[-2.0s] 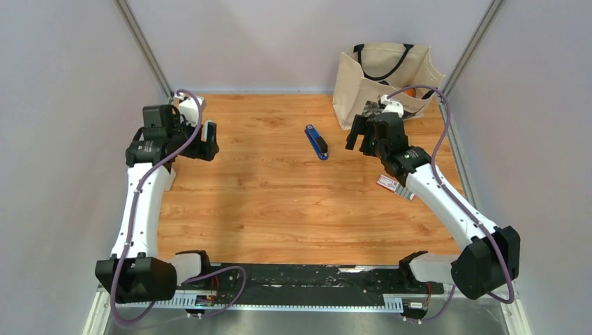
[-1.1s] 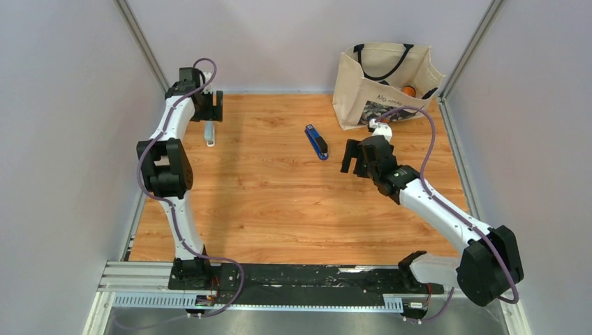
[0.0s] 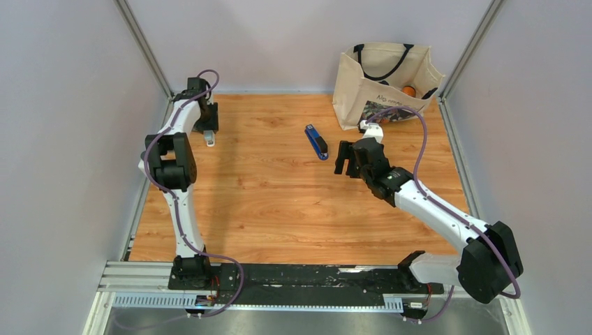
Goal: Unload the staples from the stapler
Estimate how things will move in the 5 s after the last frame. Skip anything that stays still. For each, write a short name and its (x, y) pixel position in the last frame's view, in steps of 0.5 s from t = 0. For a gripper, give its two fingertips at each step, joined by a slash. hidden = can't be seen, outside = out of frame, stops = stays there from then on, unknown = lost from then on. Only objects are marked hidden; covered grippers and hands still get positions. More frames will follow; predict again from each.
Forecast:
light blue and white stapler: (210, 133) (210, 136) (219, 176) (226, 195) (228, 195) (228, 195) (228, 195) hidden hidden (235, 181) (224, 177)
robot's left gripper: (204, 132)/(215, 131) (207, 137)/(213, 137) (213, 175)/(220, 175) (220, 193)/(230, 194) (220, 180)/(240, 182) (191, 167)/(213, 167) (183, 176)/(203, 173) (183, 182)/(203, 181) (185, 189)/(203, 189) (201, 191)/(213, 194) (208, 191)/(219, 198)
robot's right gripper: (338, 162)/(360, 164) (338, 162)/(360, 164) (335, 173)/(356, 174) (319, 183)/(340, 182) (298, 183)/(321, 180) (248, 188)/(271, 181) (224, 198)/(246, 190) (224, 200)/(239, 194) (229, 198)/(236, 196) (235, 187)/(241, 186) (221, 179)/(227, 181)

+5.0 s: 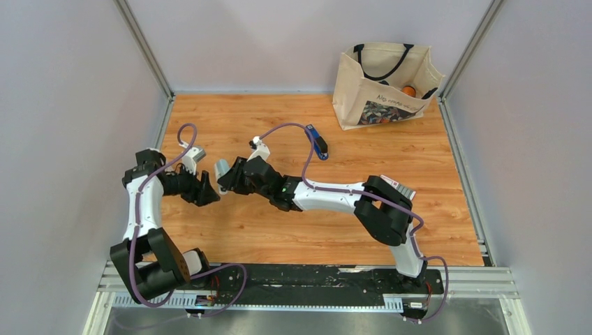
light blue and white stapler: (223, 177) (221, 175) (222, 178) (224, 185) (228, 193) (233, 186) (238, 171) hidden hidden (231, 175) (231, 175)
robot's left gripper: (208, 191)/(220, 198) (215, 191)/(223, 197) (215, 197)/(215, 197) (211, 202)/(211, 202) (210, 196)/(210, 196) (208, 191)/(208, 191) (218, 183)/(223, 190) (215, 172)/(223, 178) (210, 172)/(224, 181) (208, 170)/(222, 178) (212, 174)/(226, 182)
robot's right gripper: (221, 180)/(227, 181) (218, 179)/(223, 181) (223, 184)/(228, 186) (227, 199)/(233, 198) (233, 211)/(239, 208) (234, 211)/(241, 208) (243, 181)/(250, 179) (243, 188)/(250, 185) (230, 179)/(243, 174) (256, 154)/(273, 149) (308, 129)/(325, 127)

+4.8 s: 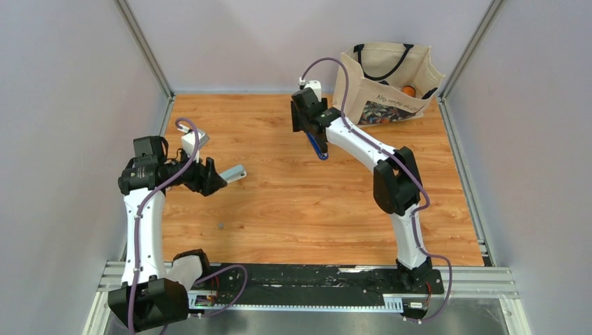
dark blue and black stapler: (316, 142) (316, 142) (305, 151) (294, 161) (280, 173) (273, 174) (276, 170) (276, 172) (279, 179) (285, 190) (285, 191)
robot's left gripper: (212, 173)/(226, 182) (212, 175)/(226, 183) (216, 173)/(230, 182) (236, 178)/(247, 188) (261, 182)/(272, 192) (268, 189)/(276, 196) (271, 193)/(271, 193) (264, 192)/(264, 192) (257, 188)/(257, 188) (256, 187)/(256, 187) (255, 179)/(255, 179)
robot's right gripper: (301, 124)/(318, 122) (311, 133)/(328, 130) (320, 147)/(326, 146) (313, 160)/(319, 159) (281, 174)/(288, 174) (273, 173)/(280, 174) (274, 181)/(281, 182) (276, 188)/(283, 188) (282, 205)/(288, 204) (287, 220)/(293, 218) (290, 223)/(296, 220)

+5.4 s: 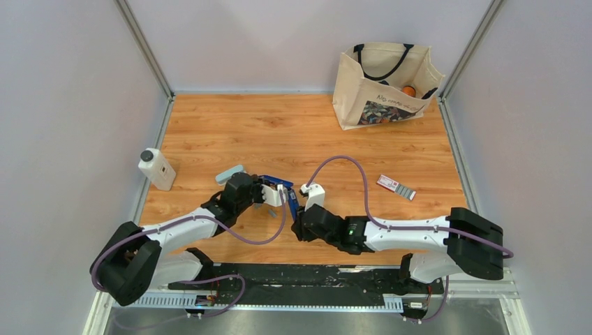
dark blue and black stapler: (284, 192) (293, 159) (289, 152) (283, 153) stops
red and white staple box: (396, 187) (396, 187) hidden (396, 187) hidden (396, 187) (396, 187) (395, 187) (389, 193) (379, 205) (375, 210)
robot's left gripper: (256, 176)/(256, 176) (270, 176)/(270, 176) (264, 180)/(267, 187) (246, 169)/(252, 174) (245, 170)/(251, 176) (244, 171)/(250, 176) (244, 172)/(250, 178) stops
robot's right gripper: (293, 227)/(300, 224) (289, 176)/(297, 175) (294, 161)/(301, 160) (281, 162)/(287, 160) (280, 157)/(298, 153) (373, 153)/(391, 160) (390, 169)/(407, 177) (394, 177)/(408, 184) (390, 182)/(403, 191) (369, 192)/(382, 200) (383, 181)/(398, 193)

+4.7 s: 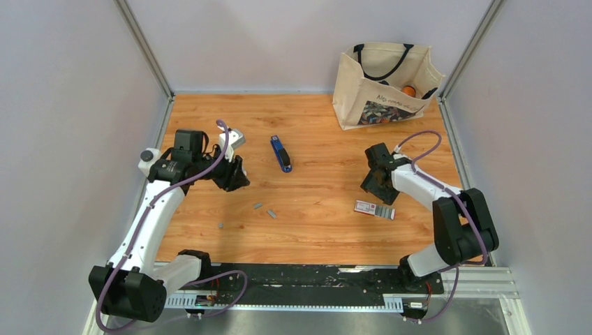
red and white staple box: (375, 210) (375, 210) (375, 210) (367, 209) (342, 207) (318, 205) (310, 205) (312, 204) (322, 200) stops
robot's left gripper: (243, 175)/(249, 182) (243, 176)/(249, 182) (243, 176)/(249, 182) (243, 176)/(249, 182) (242, 176)/(248, 182) (239, 181)/(245, 188) (240, 184)/(245, 191) (258, 191)/(260, 200) (269, 203)/(268, 215) (275, 205)/(273, 217) (277, 209)/(271, 219)
robot's right gripper: (369, 191)/(384, 200) (387, 194)/(402, 207) (384, 202)/(399, 214) (376, 201)/(390, 211) (348, 199)/(363, 206) (319, 202)/(334, 209) (315, 204)/(331, 207) (317, 205)/(332, 205) (326, 199)/(344, 200) (323, 194)/(342, 196) (330, 186)/(350, 190)

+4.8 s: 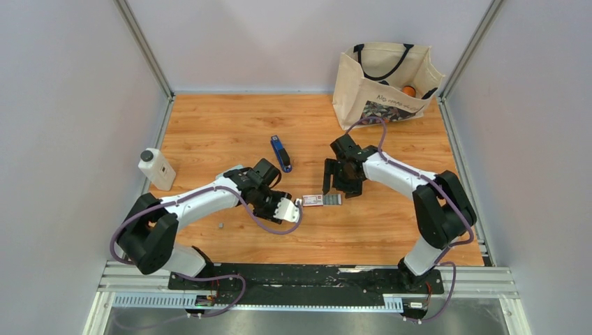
long gray staple strip: hidden hidden hidden hidden hidden (288, 174) (290, 164) (293, 151) (294, 149) (294, 149) (311, 193)
robot's left gripper: (278, 205)/(273, 217) (275, 212)/(268, 222) (277, 210)/(271, 219) (272, 216)/(269, 220) (273, 213)/(272, 215) (286, 180)/(286, 182) (297, 150)/(297, 151) (295, 147)/(294, 147) (295, 147)/(294, 147) (296, 146)/(292, 148) (295, 142)/(297, 147)
robot's right gripper: (326, 193)/(346, 195) (331, 187)/(351, 191) (328, 190)/(347, 194) (320, 190)/(339, 194) (312, 195)/(331, 198) (317, 170)/(335, 172) (307, 173)/(319, 168) (295, 158)/(303, 152) (286, 156)/(291, 153) (290, 156)/(292, 155) (310, 189)/(312, 189)

